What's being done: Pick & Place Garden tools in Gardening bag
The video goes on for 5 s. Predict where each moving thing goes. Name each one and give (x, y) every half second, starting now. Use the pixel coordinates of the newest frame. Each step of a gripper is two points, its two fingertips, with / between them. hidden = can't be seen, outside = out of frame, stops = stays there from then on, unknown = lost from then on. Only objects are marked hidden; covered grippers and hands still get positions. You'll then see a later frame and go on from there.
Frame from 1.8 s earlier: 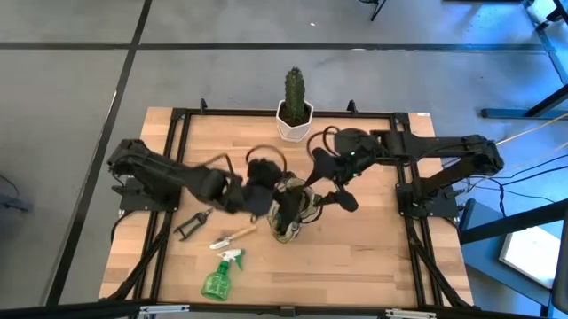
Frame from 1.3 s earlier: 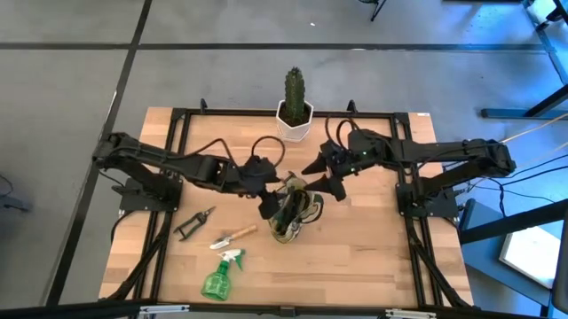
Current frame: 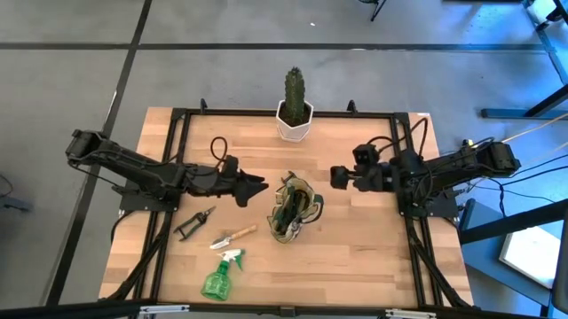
robot's left gripper: (265, 179)/(269, 185) (262, 171)/(267, 175) (261, 171)/(267, 174) (262, 175)/(267, 179) (260, 175)/(266, 178) (260, 175)/(266, 177) (261, 192)/(266, 196) (257, 204)/(260, 213) (271, 213)/(273, 223) (274, 215)/(277, 225) (271, 208)/(274, 217)
robot's right gripper: (352, 184)/(331, 184) (364, 180)/(340, 182) (359, 166)/(337, 169) (360, 191)/(337, 187) (366, 208)/(347, 201) (346, 202)/(339, 193) (333, 194)/(332, 186) (324, 179)/(328, 175) (323, 173)/(328, 169) stops

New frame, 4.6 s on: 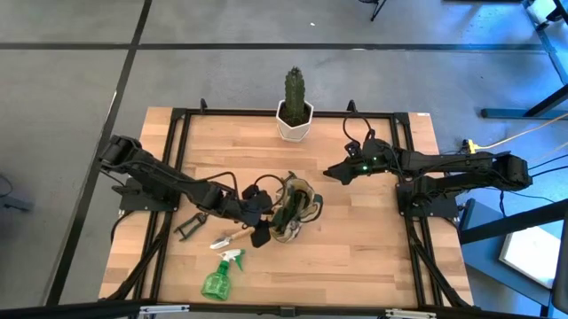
camouflage gardening bag: (295, 208) (294, 208) (291, 207) (287, 207) (283, 207) stops
robot's left gripper: (274, 214)/(277, 225) (271, 209)/(273, 216) (271, 214)/(271, 214) (265, 212)/(265, 212) (266, 211)/(268, 217) (260, 192)/(265, 205) (236, 188)/(242, 199) (210, 212)/(217, 220) (187, 216)/(195, 223) stops
robot's right gripper: (323, 173)/(328, 169) (323, 173)/(328, 169) (323, 173)/(328, 169) (323, 172)/(328, 168) (323, 173)/(328, 169) (328, 180)/(334, 174) (321, 194)/(327, 189) (320, 196)/(325, 190) stops

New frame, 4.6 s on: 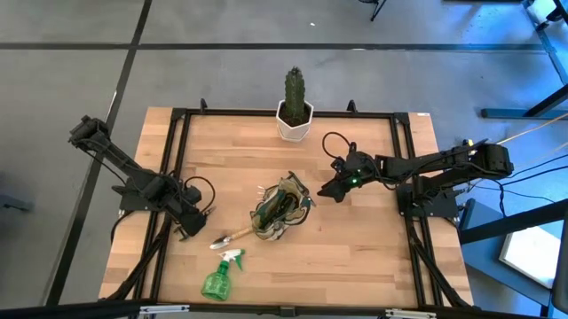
green-handled pruning shears: (193, 224) (193, 224) (193, 224) (193, 224) (195, 225) (206, 220) (231, 202) (252, 187) (279, 187) (293, 189) (295, 187)
robot's left gripper: (188, 219)/(195, 226) (187, 220)/(193, 228) (194, 225)/(200, 234) (190, 224)/(196, 233) (193, 230)/(197, 235) (203, 234)/(204, 235) (235, 210)/(236, 211) (254, 190)/(253, 190) (277, 196)/(276, 197) (295, 198)/(294, 199) (294, 193)/(293, 193)
robot's right gripper: (318, 194)/(322, 188) (318, 194)/(322, 188) (318, 194)/(322, 188) (318, 195)/(322, 189) (318, 195)/(322, 190) (317, 196)/(321, 191) (314, 194)/(312, 190) (326, 187)/(314, 184) (317, 186)/(303, 180) stops

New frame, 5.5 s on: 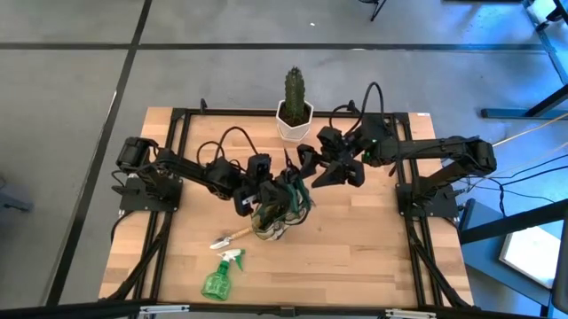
green-handled pruning shears: (296, 187) (297, 184) (299, 186) (300, 195) (300, 199) (300, 197) (301, 194) stops
robot's left gripper: (295, 194)/(294, 195) (297, 192)/(296, 193) (296, 195)/(295, 195) (298, 212)/(296, 213) (298, 208)/(297, 209) (299, 204)/(298, 205) (299, 203)/(298, 203) (300, 202)/(299, 202) stops

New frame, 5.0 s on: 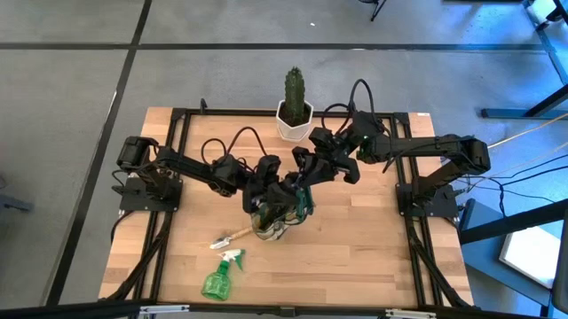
green-handled pruning shears: (301, 191) (302, 188) (298, 184) (290, 188) (281, 200) (271, 222) (279, 229) (285, 234) (287, 235) (288, 238) (289, 247)
robot's left gripper: (303, 199)/(300, 201) (306, 197)/(304, 199) (279, 184)/(279, 187) (257, 187)/(258, 191) (234, 219)/(234, 223) (244, 236)/(243, 237) (249, 238)/(249, 239) (258, 228)/(258, 228) (263, 236)/(263, 236) (266, 243)/(266, 243) (261, 245)/(258, 251)
robot's right gripper: (301, 185)/(299, 185) (298, 185)/(296, 185) (297, 175)/(296, 174) (289, 173)/(289, 171) (276, 192)/(277, 190) (270, 219)/(271, 218) (284, 225)/(285, 224) (285, 227)/(286, 225) (287, 229)/(288, 227) (287, 236)/(288, 234) (294, 254)/(295, 251)

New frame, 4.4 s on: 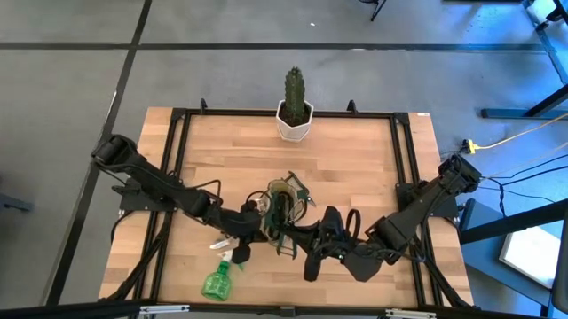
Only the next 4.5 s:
camouflage gardening bag: (284, 209) (284, 209) (284, 210) (284, 210) (286, 210) (289, 210) (290, 210) (293, 211) stops
green-handled pruning shears: (288, 236) (288, 245) (289, 254) (290, 258) (291, 242) (292, 225) (293, 218) (295, 218) stops
robot's left gripper: (267, 241)/(267, 241) (259, 248)/(257, 251) (271, 234)/(265, 248) (271, 236)/(265, 248) (271, 235)/(270, 240) (271, 236)/(270, 236) (271, 235)/(271, 235) (271, 237)/(271, 237) (275, 233)/(275, 233) (277, 229)/(277, 229)
robot's right gripper: (287, 231)/(288, 229) (293, 251)/(294, 249) (295, 254)/(296, 252) (284, 257)/(284, 255) (270, 250)/(270, 248) (266, 241)/(267, 239) (264, 235)/(264, 233) (269, 231)/(270, 229) (272, 226)/(273, 224) (275, 224)/(276, 222)

